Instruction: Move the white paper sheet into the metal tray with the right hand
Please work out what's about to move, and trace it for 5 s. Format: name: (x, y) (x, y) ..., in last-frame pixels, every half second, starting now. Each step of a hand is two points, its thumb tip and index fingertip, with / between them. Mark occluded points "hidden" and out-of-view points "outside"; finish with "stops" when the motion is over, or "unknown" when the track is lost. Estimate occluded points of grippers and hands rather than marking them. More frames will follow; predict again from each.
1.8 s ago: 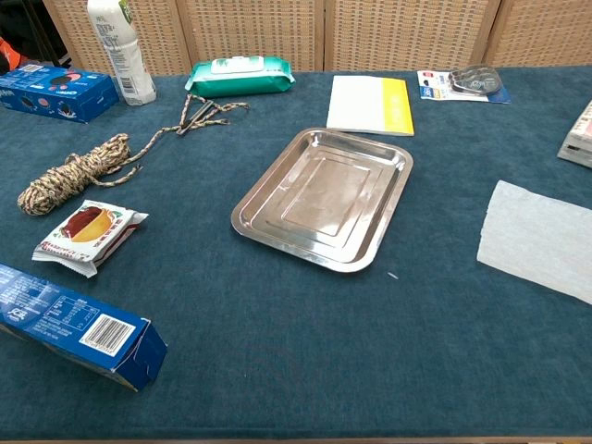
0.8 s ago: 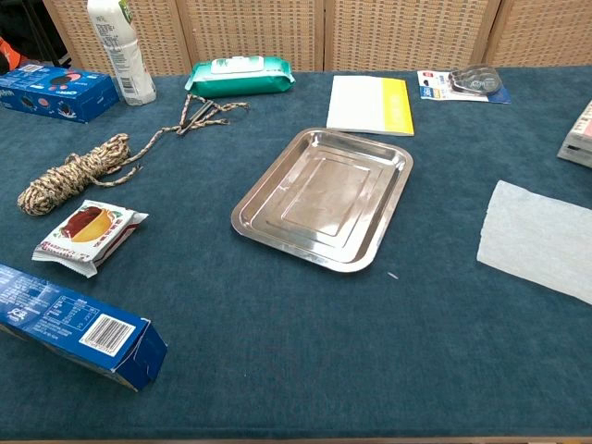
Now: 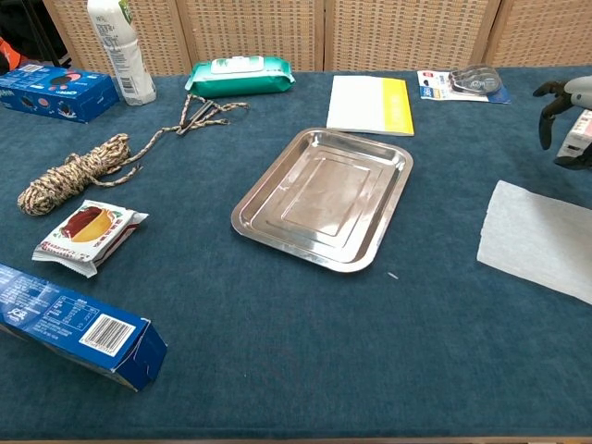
white paper sheet: (553, 242) (553, 242) (553, 242) (554, 244) (553, 243) (494, 204) (427, 186) (377, 192) (352, 198) (337, 200) (337, 202)
five-fingered robot hand: (555, 161)/(546, 148) (536, 179)/(524, 169) (521, 191)/(512, 181) (516, 196)/(521, 190) (516, 191)/(524, 185) (451, 145)/(458, 139) (376, 134)/(380, 129) (316, 157)/(315, 152) (288, 180)/(284, 176) (276, 196)/(268, 193) (274, 196)/(248, 197)

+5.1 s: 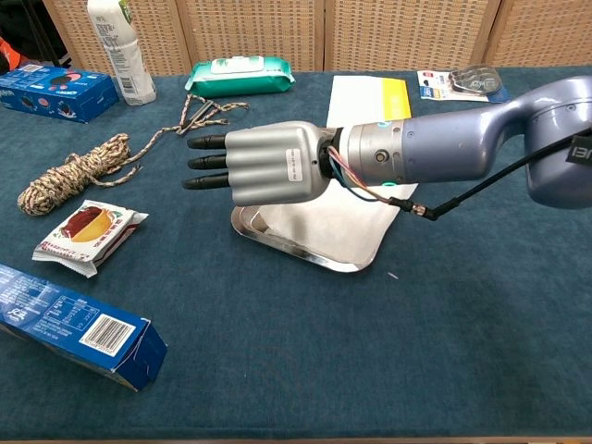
five-fingered robot hand: (273, 191)/(236, 192) (259, 164)/(187, 164) (327, 116)/(289, 117) (359, 138)/(337, 161) (374, 162)/(358, 189) (374, 177)/(361, 202) (369, 182)/(357, 206) (361, 179)/(352, 202) (354, 175)/(345, 197) (347, 171)/(337, 192) (360, 179)/(349, 202)

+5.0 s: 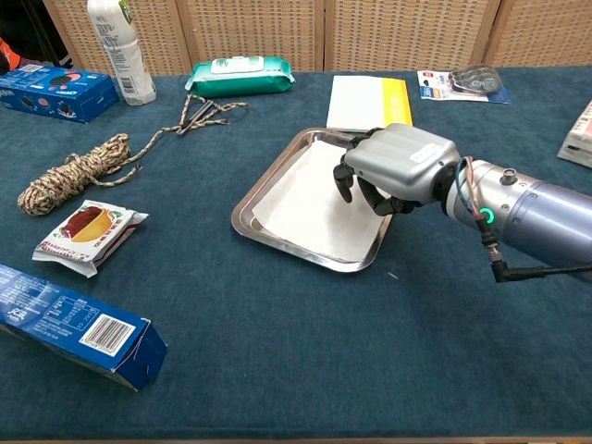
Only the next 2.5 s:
five-fingered robot hand: (360, 179)/(349, 202) (359, 181)/(349, 203) (357, 181)/(347, 202) (348, 177)/(338, 199) (344, 173)/(295, 104) (455, 120)/(422, 26)

